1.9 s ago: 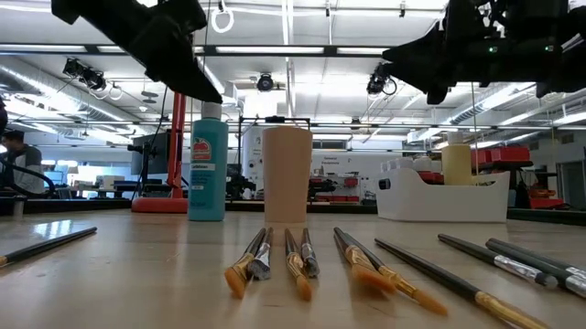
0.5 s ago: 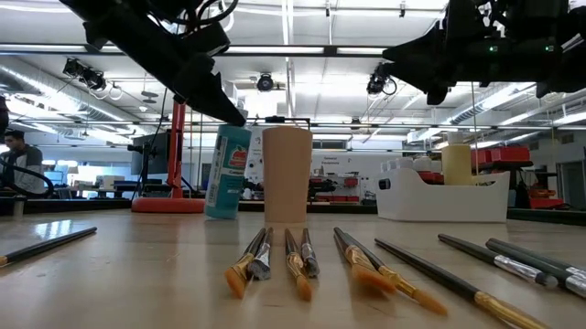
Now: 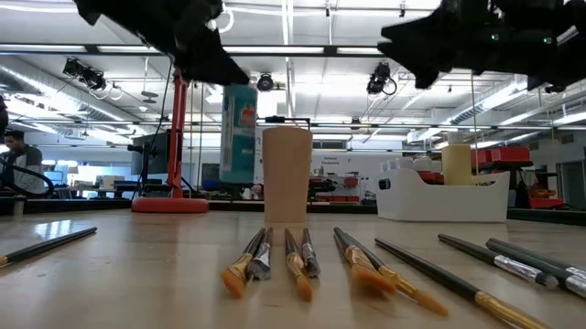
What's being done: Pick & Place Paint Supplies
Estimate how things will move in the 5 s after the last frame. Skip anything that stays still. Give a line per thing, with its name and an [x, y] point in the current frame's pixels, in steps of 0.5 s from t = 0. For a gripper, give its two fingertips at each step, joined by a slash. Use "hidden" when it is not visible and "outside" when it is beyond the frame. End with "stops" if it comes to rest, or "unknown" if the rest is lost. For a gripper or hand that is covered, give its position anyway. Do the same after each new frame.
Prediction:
teal paint bottle: [238, 127] [238, 82] [240, 79] [241, 76] [243, 80] [256, 76] [324, 45] [430, 84] [457, 134] [463, 153] [469, 166]
robot's left gripper: [246, 82]/[248, 79] [239, 38]/[241, 31] [240, 35]/[240, 28] [241, 31]/[242, 24] [241, 31]/[241, 23] [241, 32]/[241, 22] [238, 37]/[242, 27] stops
robot's right gripper: [380, 32]/[376, 46] [303, 13]/[305, 35] [231, 44]/[243, 59] [225, 36]/[235, 49] [226, 37]/[235, 50] [230, 47]/[241, 60] outside/[317, 9] [408, 61]/[424, 63] [436, 114]/[453, 111] [442, 135]/[460, 131] [448, 142]/[469, 141]

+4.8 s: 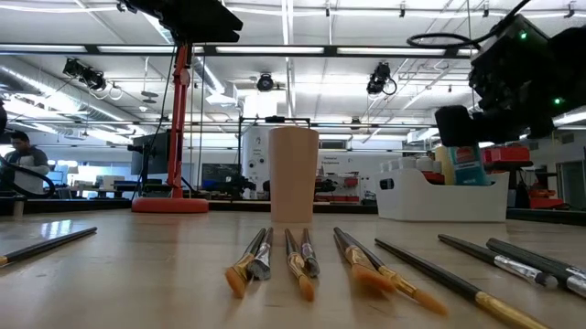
teal paint bottle: [467, 164] [472, 169] [475, 174] stops
purple paint bottle: hidden hidden hidden hidden hidden hidden hidden [42, 62] [201, 19] [229, 55] [247, 41]
robot's left gripper: [239, 37]/[242, 26] [239, 37]/[242, 26] [239, 37]/[242, 26] outside outside outside outside outside outside outside outside
robot's right gripper: [447, 140]/[466, 138] [446, 141]/[472, 139] [421, 104]/[446, 103] [388, 19]/[386, 45] [389, 13]/[386, 41] [392, 5]/[387, 35] [392, 3]/[387, 35] outside/[378, 19] outside/[292, 2] outside/[238, 7] outside/[239, 14]

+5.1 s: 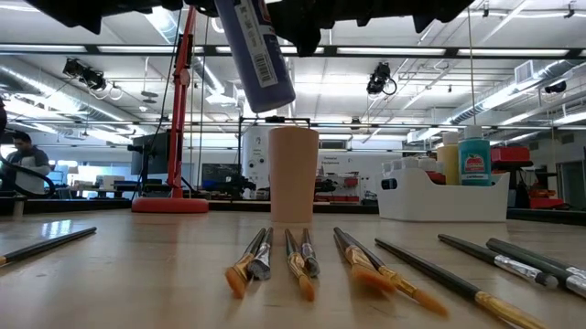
purple paint bottle: [251, 38] [251, 38] [266, 66] [363, 39] [435, 81] [454, 125] [458, 146] [453, 147] [451, 164] [451, 169] [452, 171]
robot's right gripper: outside/[239, 11] outside/[239, 7] [246, 19]/[249, 43] [338, 7]/[338, 30] [411, 68]/[426, 70] [426, 107]/[444, 106] [440, 121]/[459, 121] [430, 120]/[449, 121] [429, 137]/[448, 138] [425, 144]/[446, 144] [418, 130]/[443, 129]

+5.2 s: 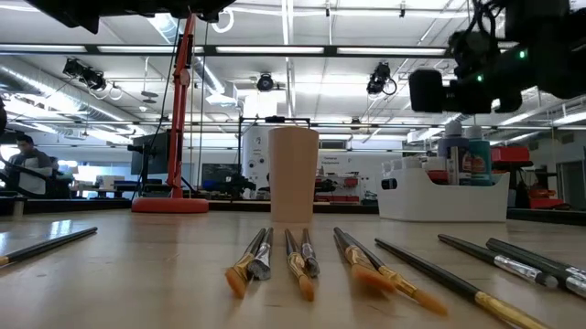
thin black and gold paintbrush: [38, 249] [38, 249] [38, 249] [38, 249] [67, 246] [99, 249] [195, 236] [237, 226] [243, 224] [248, 222] [249, 222]
flat orange-bristled paintbrush: [244, 264] [244, 264] [244, 264] [244, 264] [244, 264] [244, 264] [257, 262] [270, 258] stops
black and silver paintbrush: [262, 257] [262, 257] [262, 257] [262, 257] [262, 257] [262, 257] [274, 256] [290, 255] stops
black and silver paintbrush: [309, 255] [309, 255] [309, 255] [309, 255] [309, 255] [309, 255] [309, 255] [336, 255] stops
robot's left gripper: outside outside [159, 35]/[112, 15] [89, 97]/[14, 91] [68, 232]/[25, 232] [109, 242]/[95, 243] [180, 230]/[179, 231] [226, 226]/[225, 226] [242, 218]/[242, 218] [251, 206]/[250, 207] [262, 189]/[261, 188]
robot's right gripper: [415, 107]/[440, 107] [379, 42]/[387, 56] [399, 3]/[380, 30] outside/[378, 30] outside/[377, 27] outside/[377, 27] [378, 21]/[371, 51] [376, 80]/[369, 100] [319, 171]/[320, 176] [317, 182]/[319, 188] [312, 174]/[315, 180]

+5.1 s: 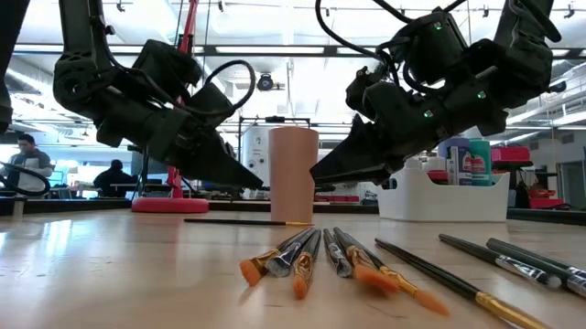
thin black and gold paintbrush: [249, 222] [249, 222] [249, 222] [249, 222] [249, 222] [247, 217] [254, 198] [258, 192] [273, 179] [291, 165] [307, 146]
robot's left gripper: [263, 186]/[262, 186] [289, 159]/[287, 157] [299, 196]/[294, 196] [288, 239]/[285, 241] [287, 241]/[287, 241] [295, 222]/[295, 222] [306, 188]/[305, 188] [307, 182]/[307, 181] stops
robot's right gripper: [312, 174]/[315, 180] [311, 171]/[313, 177] [310, 168]/[312, 174] [310, 167]/[311, 172] [314, 177]/[315, 181] [327, 200]/[328, 202] [317, 183]/[318, 186] [317, 184]/[318, 185] [315, 179]/[315, 179] [332, 179]/[332, 179] [393, 67]/[393, 67]

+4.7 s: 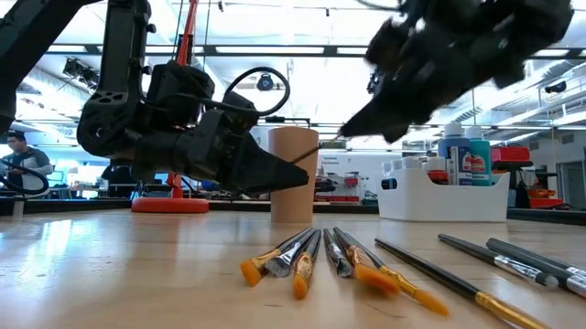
thin black and gold paintbrush: [299, 159] [313, 137] [327, 115] [328, 111] [309, 136] [296, 154] [294, 164] stops
robot's left gripper: [308, 182]/[306, 178] [308, 184]/[306, 181] [309, 183]/[307, 180] [310, 187]/[308, 183] [309, 190]/[307, 186] [309, 187]/[305, 184] [307, 174]/[299, 171] stops
robot's right gripper: [344, 133]/[344, 133] [389, 18]/[389, 18] [377, 27]/[377, 27] [342, 95]/[342, 95] [328, 100]/[326, 100] [322, 76]/[321, 82] [395, 45]/[381, 58] [552, 100]/[479, 118] [478, 222]/[438, 213] [461, 209]/[428, 204] [474, 241]/[439, 234]

